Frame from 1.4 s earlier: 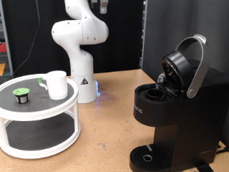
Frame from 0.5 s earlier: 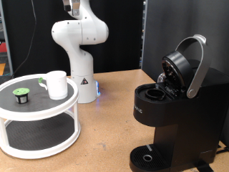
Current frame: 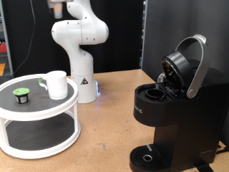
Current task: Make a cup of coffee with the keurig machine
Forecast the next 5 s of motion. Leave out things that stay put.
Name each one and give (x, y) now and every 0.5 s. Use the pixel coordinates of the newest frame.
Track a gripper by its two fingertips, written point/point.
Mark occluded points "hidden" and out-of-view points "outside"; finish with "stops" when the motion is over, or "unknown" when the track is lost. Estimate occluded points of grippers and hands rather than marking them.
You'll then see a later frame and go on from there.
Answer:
white robot gripper: (58, 17)/(52, 13) (42, 19)/(38, 14) (27, 20)/(24, 16) (11, 22)/(10, 17) (13, 27)/(12, 22) (12, 45)/(12, 39) (10, 65)/(11, 57) (10, 80)/(11, 70) (18, 90)/(18, 80) (25, 95)/(23, 85) (27, 96)/(25, 88)

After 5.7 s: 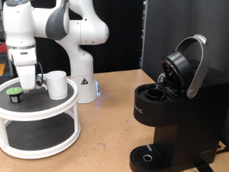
green-topped coffee pod: (15, 95) (15, 95) (15, 95) (15, 95) (15, 95) (15, 95) (15, 95) (15, 95) (15, 95) (17, 89) (18, 77)
white robot gripper: (26, 92)/(26, 90) (27, 91)/(26, 90) (28, 93)/(26, 87) (27, 90)/(25, 79) (18, 85)/(17, 75) (12, 92)/(12, 81) (14, 96)/(14, 86) (16, 97)/(15, 88) (16, 96)/(16, 90) (17, 90)/(17, 84) (19, 77)/(18, 72)

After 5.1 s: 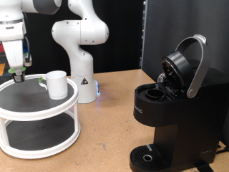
green-topped coffee pod: (18, 75) (34, 69) (51, 63) (67, 60) (84, 57) (106, 52) (114, 52) (125, 54) (133, 60) (138, 67) (148, 71)
white robot gripper: (19, 74)/(18, 70) (34, 68)/(33, 63) (50, 62)/(49, 58) (66, 59)/(66, 55) (83, 56)/(83, 52) (107, 52)/(104, 48) (115, 53)/(111, 49) (127, 54)/(123, 50) (135, 60)/(130, 56) (140, 67)/(135, 62) (150, 71)/(145, 67)

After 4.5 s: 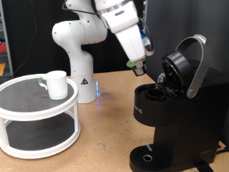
green-topped coffee pod: (138, 67) (148, 71) (151, 78) (152, 84) (153, 90) (154, 92) (155, 95) stops
white robot gripper: (140, 67)/(135, 62) (150, 71)/(145, 67) (153, 78)/(148, 73) (155, 85)/(149, 80) (156, 91)/(151, 86) (158, 94)/(152, 88) (160, 97)/(152, 88) (155, 91)/(146, 81) (150, 83)/(141, 73) (149, 64)/(138, 56) (146, 44)/(133, 37)

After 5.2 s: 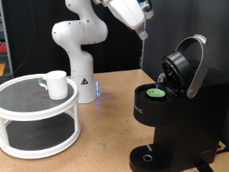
black Keurig lid with silver handle: (185, 66) (185, 66) (185, 66) (185, 66) (185, 66) (185, 66) (185, 66) (185, 66) (179, 66) (170, 73) (165, 82)
white robot gripper: (144, 38)/(131, 31) (161, 34)/(146, 28) (180, 35)/(163, 30) (196, 38)/(178, 32) (203, 34)/(192, 31) (208, 31)/(204, 30) (210, 35)/(208, 34) (208, 37)/(205, 36) (194, 36)/(191, 36) (167, 46)/(165, 45) (143, 68)/(141, 67)

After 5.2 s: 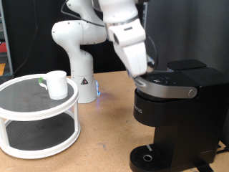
white robot gripper: (136, 79)/(133, 78) (130, 92)/(128, 91) (128, 89)/(127, 88) (125, 78)/(123, 77) (126, 76)/(125, 74) (124, 68)/(127, 65) (117, 63)/(120, 59) (103, 57)/(107, 53) (92, 49)/(95, 46) (81, 41)/(83, 38) (72, 36)/(74, 33)

